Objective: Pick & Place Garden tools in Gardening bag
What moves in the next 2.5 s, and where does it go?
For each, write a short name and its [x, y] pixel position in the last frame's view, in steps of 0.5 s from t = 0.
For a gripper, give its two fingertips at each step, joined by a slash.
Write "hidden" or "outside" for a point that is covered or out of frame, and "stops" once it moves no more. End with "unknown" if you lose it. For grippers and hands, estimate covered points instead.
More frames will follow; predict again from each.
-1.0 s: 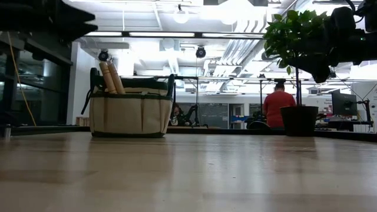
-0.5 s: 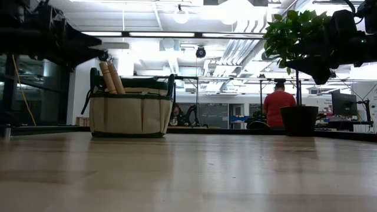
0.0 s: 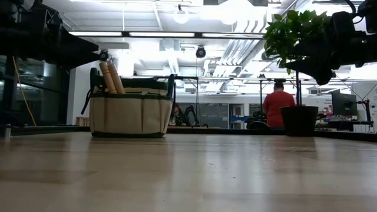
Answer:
robot's left gripper: [99, 59]/[97, 51] [98, 57]/[95, 49] [98, 56]/[92, 47] [93, 66]/[86, 58] stops
robot's right gripper: [288, 53]/[286, 65] [288, 59]/[286, 71] stops

